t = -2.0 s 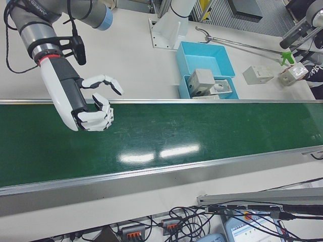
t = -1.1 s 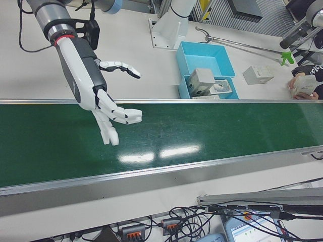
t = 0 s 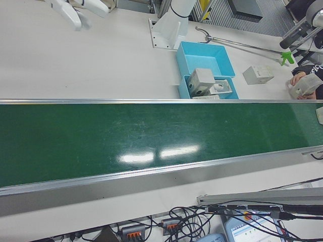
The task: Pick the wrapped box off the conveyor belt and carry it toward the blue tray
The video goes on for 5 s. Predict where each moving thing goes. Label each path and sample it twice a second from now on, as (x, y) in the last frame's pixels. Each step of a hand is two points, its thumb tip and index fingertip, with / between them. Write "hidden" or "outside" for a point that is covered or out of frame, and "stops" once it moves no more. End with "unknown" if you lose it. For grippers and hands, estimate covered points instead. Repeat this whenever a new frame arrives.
large plastic-wrapped white box: (321, 115) (321, 114) (321, 114) (320, 113) (319, 113) (317, 112) (314, 112) (311, 112) (308, 112) (305, 112) (301, 112)
small plastic-wrapped white box: (306, 86) (302, 83) (299, 84) (297, 84) (298, 85) (299, 85) (299, 86) (300, 86) (301, 86) stops
white five-fingered robot hand: (89, 26)/(108, 11) (114, 70)/(133, 37) (134, 80)/(150, 81) (153, 88)/(164, 119) (157, 85)/(165, 122) (157, 85)/(165, 124) (156, 87)/(162, 125) (154, 89)/(160, 126) (153, 90)/(158, 126) stops
human hand on the left: (298, 78)/(292, 84) (296, 74)/(290, 78) (295, 75)/(288, 79) (295, 75)/(287, 80) (295, 75)/(286, 81) (295, 76)/(287, 81) (295, 76)/(288, 81) (296, 76)/(289, 81) (294, 76)/(286, 77) (291, 76)/(282, 71) (288, 76)/(278, 66)

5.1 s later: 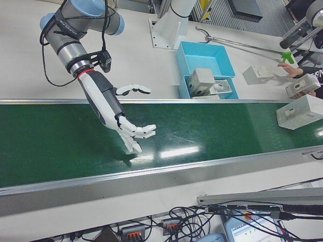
large plastic-wrapped white box: (301, 112) (297, 112) (293, 112) (288, 112) (283, 112) (278, 112) (272, 113) (267, 113) (262, 113) (256, 113) (250, 113)
small white carton: (258, 75) (260, 74) (264, 74) (273, 76) (284, 76) (293, 80) (294, 82) (291, 83) (291, 82) (295, 81) (298, 77)
white five-fingered robot hand: (151, 92)/(156, 127) (149, 91)/(153, 129) (147, 91)/(151, 130) (146, 92)/(150, 127) (148, 96)/(152, 132) (166, 86)/(174, 127) (175, 84)/(185, 123) (180, 86)/(191, 120) (185, 86)/(197, 120) (191, 85)/(201, 123) (195, 85)/(206, 125)
human hand on the left: (288, 76)/(278, 65) (278, 79)/(273, 69) (274, 81)/(272, 71) (281, 81)/(277, 69) (292, 74)/(282, 66) (293, 75)/(283, 77) (294, 75)/(284, 78) (295, 74)/(285, 75) (295, 73)/(286, 74) (294, 72)/(287, 76) (295, 70)/(290, 74)
human hand on the right: (305, 91)/(295, 95) (303, 91)/(294, 94) (303, 92)/(294, 95) (307, 93)/(297, 95) (308, 94)/(298, 96) (312, 95)/(302, 98) (314, 96)/(304, 98) (315, 97)/(304, 99) (315, 97)/(304, 99) outside outside

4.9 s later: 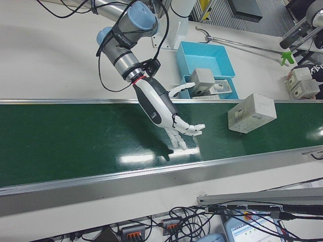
large plastic-wrapped white box: (252, 113) (246, 113) (239, 113) (233, 113) (227, 113) (220, 113) (214, 113) (211, 112) (209, 106) (209, 90) (226, 66)
small plastic-wrapped white box: (305, 90) (306, 88) (305, 87) (300, 88) (296, 89) (297, 91) (309, 92) (306, 91) (303, 91) stops
small white carton: (298, 79) (298, 70) (295, 65) (287, 69) (280, 73) (275, 74) (275, 71) (275, 69) (279, 66) (293, 65) (294, 74)
white five-fingered robot hand: (195, 84)/(205, 126) (196, 91)/(209, 124) (198, 95)/(211, 122) (199, 94)/(212, 123) (200, 93)/(212, 123) (202, 93)/(214, 123) (204, 93)/(217, 121) (202, 93)/(218, 121) (199, 89)/(219, 116) (195, 74)/(216, 98) (214, 51)/(233, 75)
human hand on the left: (293, 71)/(288, 77) (301, 68)/(297, 62) (304, 68)/(300, 55) (298, 72)/(292, 59) (293, 76)/(285, 63) (288, 80)/(281, 67) (286, 83)/(284, 68) (284, 79)/(284, 64) (287, 74)/(286, 60) (301, 70)/(297, 54) (297, 67)/(288, 68)
human hand on the right: outside outside (320, 94)/(316, 98) outside outside outside (320, 94)/(314, 97) (316, 96)/(308, 98) (312, 97)/(303, 98) outside outside

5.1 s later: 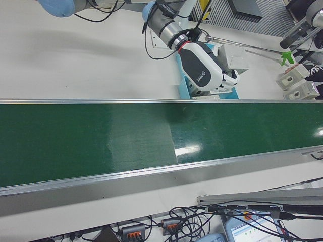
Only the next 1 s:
large plastic-wrapped white box: (230, 62) (232, 72) (234, 81)
white five-fingered robot hand: (218, 47)/(236, 71) (232, 58)/(245, 82) (244, 68)/(252, 92)

